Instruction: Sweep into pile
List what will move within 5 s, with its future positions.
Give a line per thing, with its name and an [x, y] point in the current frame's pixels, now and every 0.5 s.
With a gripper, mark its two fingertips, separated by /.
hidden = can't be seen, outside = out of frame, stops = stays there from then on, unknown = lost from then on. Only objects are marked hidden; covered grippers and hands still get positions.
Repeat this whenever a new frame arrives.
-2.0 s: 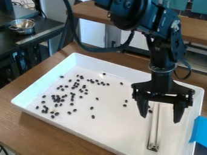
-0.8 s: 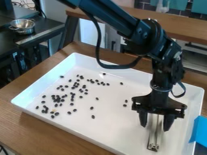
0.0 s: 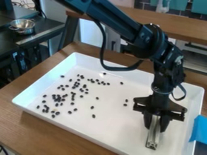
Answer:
silver metal bar: [156, 123] [131, 111] [102, 104] [75, 97] [58, 94] [68, 94] [104, 105] [121, 105] [137, 106] [154, 106] [140, 96]
black beans: [74, 95] [73, 95] [71, 94] [66, 94] [60, 92] [57, 92] stops
black robot gripper: [148, 129]/[162, 132] [125, 115]/[138, 119] [95, 106]/[107, 110] [69, 99]/[80, 103] [52, 96]/[63, 100] [62, 95]/[73, 99] [98, 107]/[110, 110] [114, 108]/[127, 111] [131, 110]/[143, 113] [147, 111]/[160, 114] [133, 101]/[146, 103]

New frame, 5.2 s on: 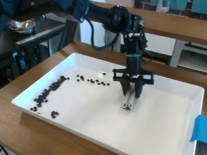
silver metal bar: [131, 92] [116, 88] [96, 84] [75, 82] [67, 80] [70, 83] [66, 89] [62, 96] [61, 96] [64, 87] [66, 77]
black beans: [57, 92] [56, 92] [54, 92] [52, 92] stops
black robot gripper: [125, 96]/[137, 98] [110, 91]/[122, 93] [90, 86]/[101, 88] [69, 84]/[80, 86] [61, 81]/[73, 83] [64, 83]/[75, 85] [60, 89]/[71, 92] [56, 96]/[67, 99] [55, 96]/[66, 99] [57, 86]/[69, 89] [60, 77]/[71, 79]

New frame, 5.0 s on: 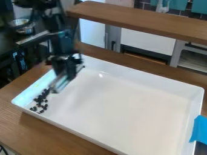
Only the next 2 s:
silver metal bar: [66, 77] [109, 83] [147, 100] [158, 115] [162, 123]
black robot gripper: [60, 77]/[71, 79] [103, 85]/[116, 87] [140, 104]/[156, 106] [151, 121]/[166, 123] [147, 121]/[172, 126]

